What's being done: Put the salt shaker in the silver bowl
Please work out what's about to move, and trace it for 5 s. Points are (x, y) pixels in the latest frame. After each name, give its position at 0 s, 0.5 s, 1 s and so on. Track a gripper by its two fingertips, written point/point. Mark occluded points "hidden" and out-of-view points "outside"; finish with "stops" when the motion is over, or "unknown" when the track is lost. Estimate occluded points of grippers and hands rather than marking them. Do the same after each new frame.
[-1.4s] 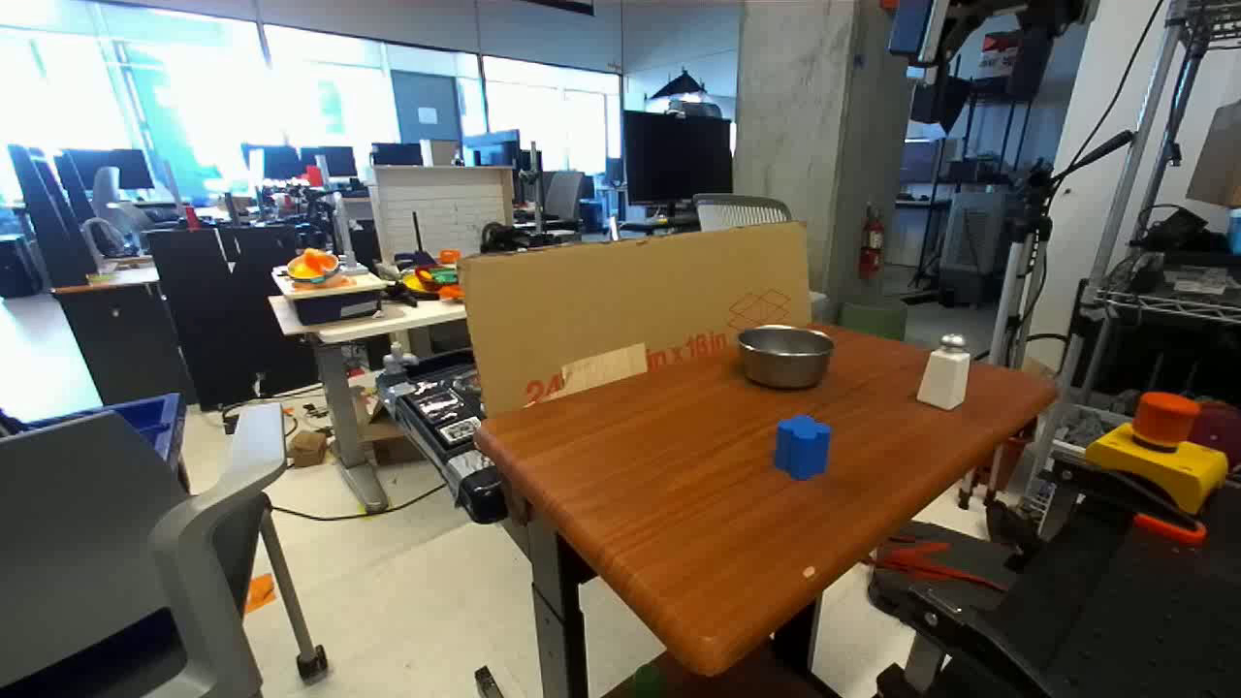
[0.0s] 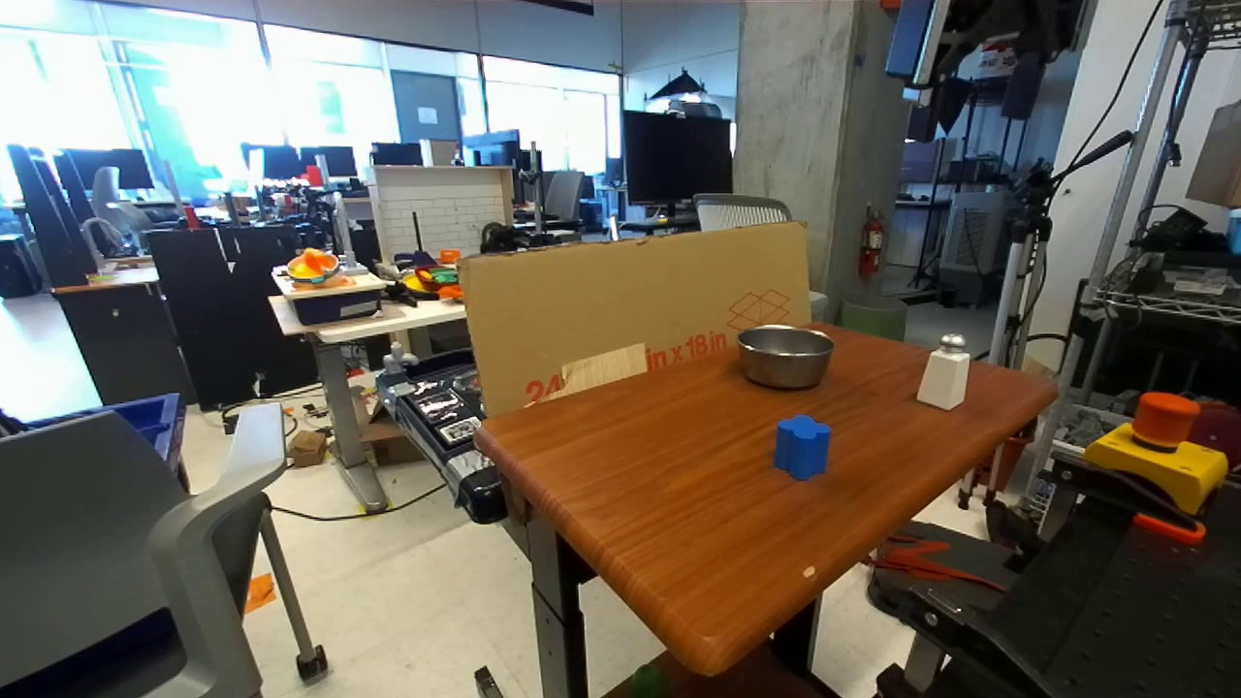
white salt shaker: (944, 374) (944, 374) (945, 374) (947, 373) (950, 372) (909, 347) (864, 334) (825, 332) (787, 330) (782, 337) (783, 345)
gripper: (1011, 117)/(924, 138) (972, 221)/(909, 238) (962, 290)/(913, 313) (963, 333)/(925, 363) (958, 361)/(937, 379) (933, 352)/(917, 362) (834, 278)/(816, 283) (792, 272)/(773, 276) (790, 319)/(772, 324) (793, 343)/(774, 350) (811, 300)/(768, 316)

